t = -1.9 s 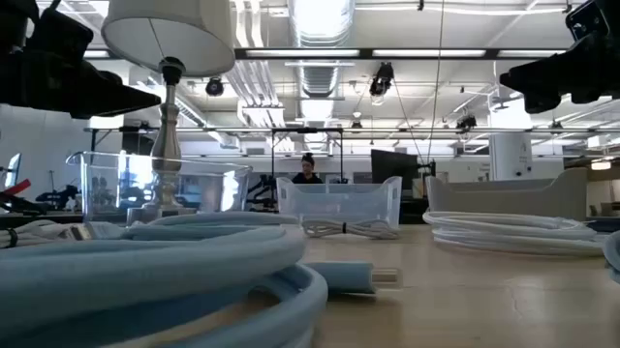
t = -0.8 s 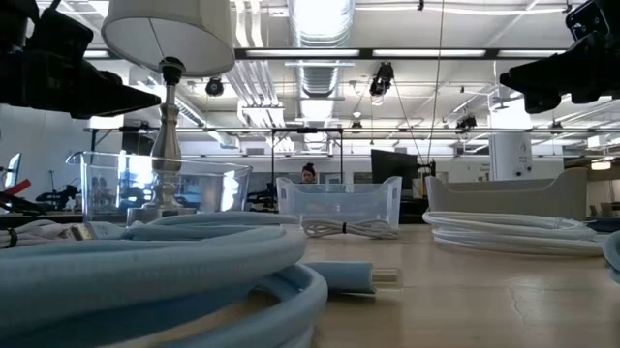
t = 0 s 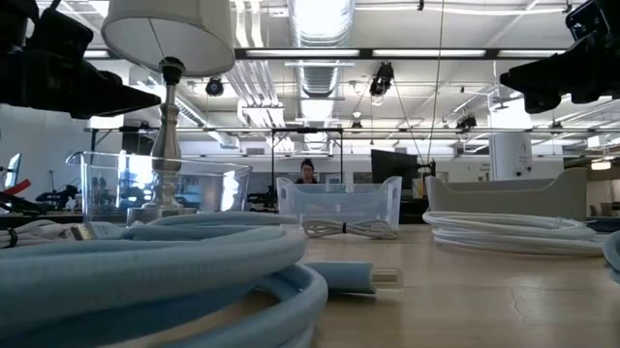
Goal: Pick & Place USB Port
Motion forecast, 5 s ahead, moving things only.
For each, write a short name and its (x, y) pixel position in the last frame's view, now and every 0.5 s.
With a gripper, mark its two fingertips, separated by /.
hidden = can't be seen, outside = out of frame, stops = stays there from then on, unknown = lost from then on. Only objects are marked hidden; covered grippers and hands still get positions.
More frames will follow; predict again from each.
robot's left gripper: (157, 111)/(152, 111) (157, 111)/(152, 111) (157, 111)/(152, 111) (157, 111)/(152, 111) (157, 111)/(152, 111) (158, 113)/(156, 114) (158, 114)/(157, 117) (161, 99)/(160, 93) (161, 87)/(158, 79) (179, 59)/(173, 45) (225, 68)/(214, 53)
robot's right gripper: (508, 77)/(501, 81) (507, 78)/(502, 81) (508, 77)/(501, 81) (507, 78)/(502, 81) (508, 77)/(502, 81) (508, 77)/(502, 81) (508, 77)/(502, 81) (508, 77)/(501, 81) (507, 74)/(502, 80) (499, 27)/(496, 32) (501, 10)/(494, 21)

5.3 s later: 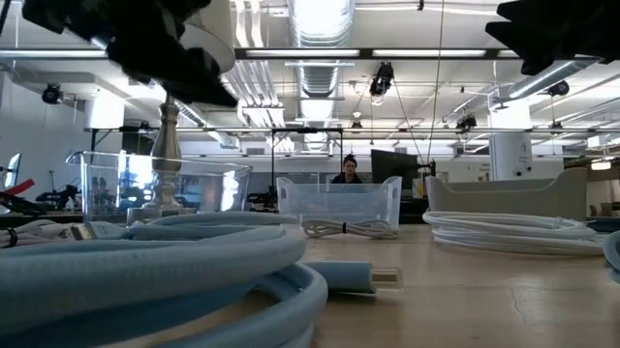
coiled light blue USB cable: (201, 232) (201, 232) (195, 225) (204, 172) (221, 113) (198, 127) (178, 147) (174, 176) (179, 189) (187, 200) (187, 200)
robot's left gripper: (234, 106)/(217, 93) (194, 201)/(169, 190) (177, 251)/(155, 251) (198, 189)/(197, 189) (237, 83)/(237, 83) (224, 121)/(224, 121) (212, 152)/(213, 152) (208, 163)/(212, 165) (204, 162)/(214, 165) (203, 157)/(215, 161) (217, 125)/(229, 126)
robot's right gripper: (494, 14)/(484, 30) (486, 24)/(475, 41) (480, 39)/(469, 55) stops

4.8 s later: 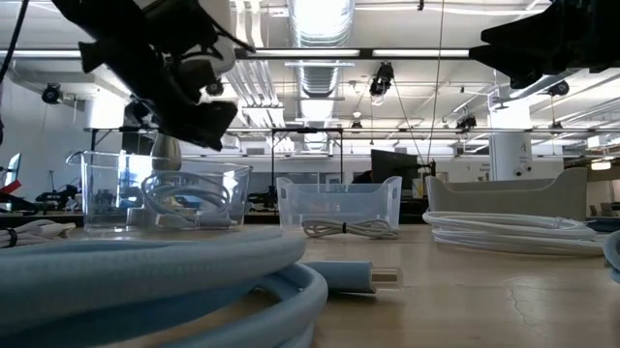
coiled light blue USB cable: (160, 292) (160, 292) (160, 292) (160, 292) (161, 292) (181, 238) (204, 171) (228, 103) (217, 82) (211, 114) (194, 155)
robot's left gripper: (207, 140)/(219, 143) (250, 118)/(256, 114) (263, 88)/(256, 75) (235, 135)/(214, 112) (193, 259)/(166, 246) (178, 263)/(173, 261) (237, 121)/(234, 118) (218, 59)/(219, 58) (196, 46)/(198, 47) (193, 74)/(195, 76) (172, 121)/(174, 123)
robot's right gripper: (478, 40)/(468, 55) (478, 31)/(467, 50) (434, 36)/(422, 52) (392, 89)/(383, 95) (389, 94)/(379, 97) (390, 89)/(377, 90) (390, 89)/(378, 91) (389, 88)/(380, 93) stops

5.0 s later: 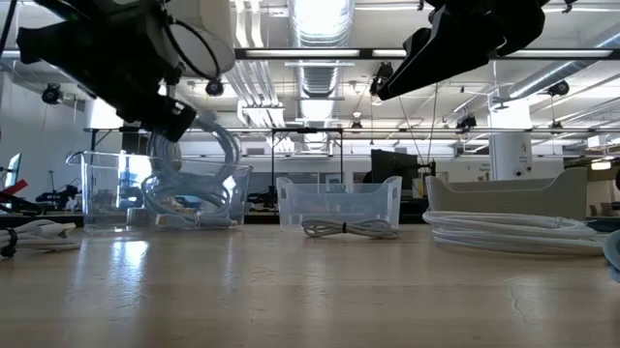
coiled light blue USB cable: (194, 155) (177, 186) (165, 190) stops
robot's left gripper: (172, 121)/(174, 123) (159, 156)/(162, 158) (137, 166)/(146, 172) (162, 130)/(173, 138) (229, 105)/(238, 106) (254, 99)/(262, 100) stops
robot's right gripper: (392, 92)/(382, 97) (392, 92)/(382, 97) (392, 92)/(382, 97) (392, 92)/(382, 97) (449, 115)/(436, 123) outside outside outside outside outside outside

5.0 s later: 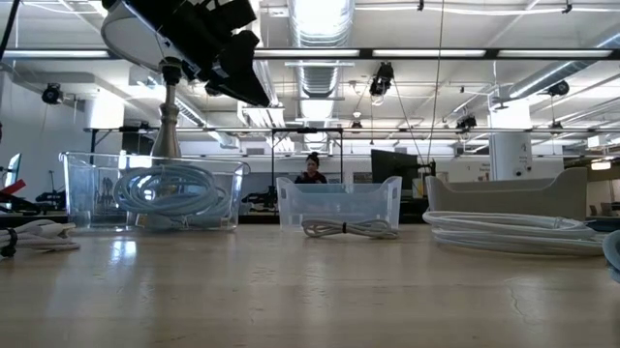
coiled light blue USB cable: hidden (536, 126) (421, 135) (403, 142) (398, 141) (389, 142) (364, 143) (307, 125) (236, 83) (180, 105) (149, 138)
robot's left gripper: (257, 101)/(266, 102) (295, 71)/(300, 57) (350, 67)/(357, 47) (374, 78)/(383, 61) (357, 120)/(368, 111) (356, 123)/(363, 119) (347, 132)/(348, 131) (296, 102)/(296, 102) (224, 56)/(224, 56) (170, 78)/(171, 78) (142, 118)/(142, 119)
robot's right gripper: outside (509, 117)/(505, 116) (425, 107)/(427, 106) (414, 114)/(417, 113) (406, 104)/(408, 103) (398, 91)/(401, 91) (406, 106)/(410, 104) (418, 115)/(421, 110) (423, 119)/(426, 113) stops

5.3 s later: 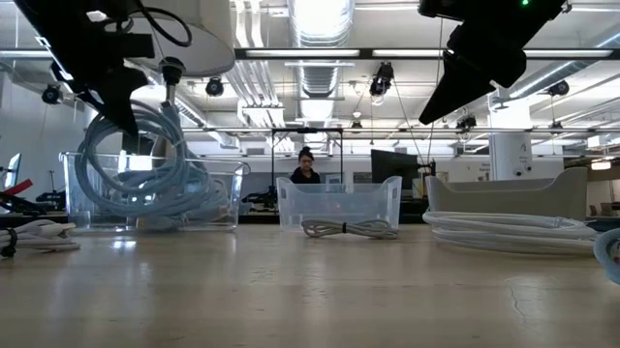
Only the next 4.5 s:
coiled light blue USB cable: (134, 159) (134, 171) (134, 183) stops
coiled white USB cable: (514, 233) (514, 233) (514, 233) (514, 233) (514, 233) (514, 233) (511, 233) (511, 231) (511, 231) (493, 190)
robot's left gripper: (135, 128)/(136, 128) (132, 126)/(134, 128) (132, 115)/(141, 125) (170, 103)/(180, 109) (224, 102)/(230, 102) (235, 125)/(240, 128) stops
robot's right gripper: (423, 120)/(426, 114) (423, 120)/(425, 114) (423, 120)/(425, 114) (421, 120)/(424, 114) (438, 135)/(435, 135) (467, 166)/(463, 174) (492, 231)/(488, 231) (488, 216)/(484, 219) (502, 255)/(496, 251) (490, 194)/(489, 195)

